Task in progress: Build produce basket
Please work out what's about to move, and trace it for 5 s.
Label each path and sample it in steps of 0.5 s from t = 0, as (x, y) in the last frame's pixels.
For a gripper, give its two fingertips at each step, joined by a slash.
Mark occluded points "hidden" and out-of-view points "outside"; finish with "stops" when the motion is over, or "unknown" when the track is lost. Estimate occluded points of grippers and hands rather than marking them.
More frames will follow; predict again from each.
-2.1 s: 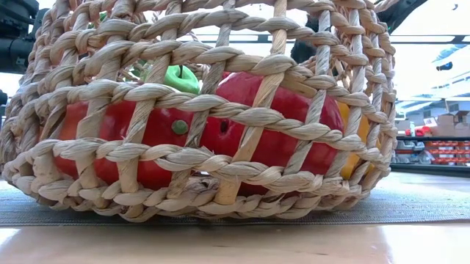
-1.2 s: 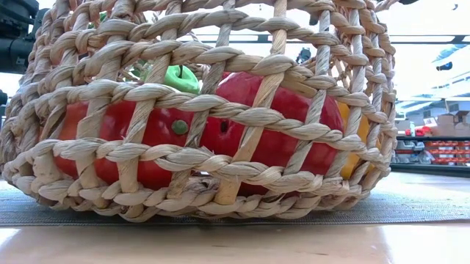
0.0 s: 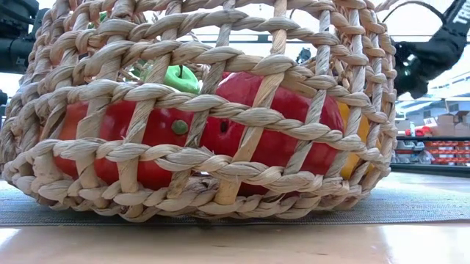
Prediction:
purple grape bunch: hidden hidden hidden hidden hidden (263, 1) hidden hidden hidden hidden (224, 1)
right gripper: (323, 125)/(360, 128) (323, 150)/(360, 153) (329, 153)/(347, 154) (327, 133)/(344, 136) outside outside outside outside outside outside outside

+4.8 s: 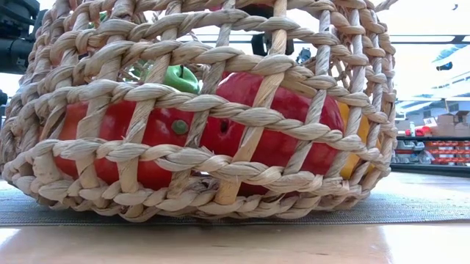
purple grape bunch: (224, 0) (225, 1) (230, 18) (244, 32) (263, 37) (284, 62) stops
right gripper: outside outside (224, 18)/(246, 13) (229, 15)/(256, 10) (237, 10)/(272, 4) outside outside outside outside (346, 76)/(364, 80) (350, 89)/(367, 93)

